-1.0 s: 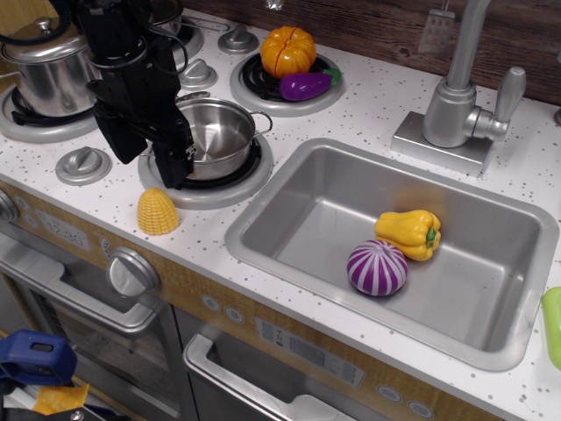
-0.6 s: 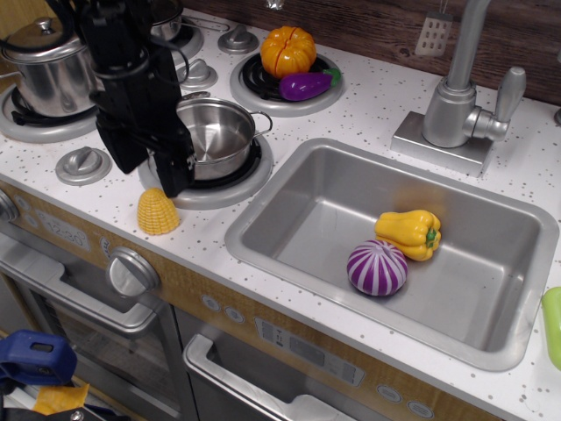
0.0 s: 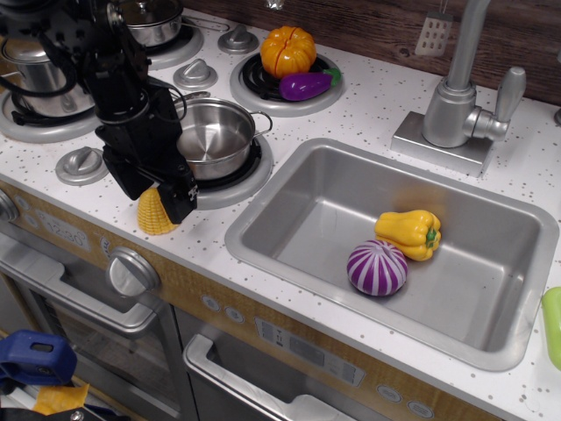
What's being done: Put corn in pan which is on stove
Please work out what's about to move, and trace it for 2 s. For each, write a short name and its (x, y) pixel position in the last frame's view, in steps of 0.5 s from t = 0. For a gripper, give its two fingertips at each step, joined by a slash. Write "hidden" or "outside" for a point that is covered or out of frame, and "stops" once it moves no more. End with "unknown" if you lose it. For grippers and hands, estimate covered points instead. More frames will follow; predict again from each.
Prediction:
yellow toy corn: (158, 212) (156, 205) (150, 171) (168, 105) (178, 118)
black robot gripper: (135, 197)/(177, 222) (132, 204)/(171, 225) (124, 169)/(160, 190) (145, 104)/(177, 126) (158, 118)/(182, 139)

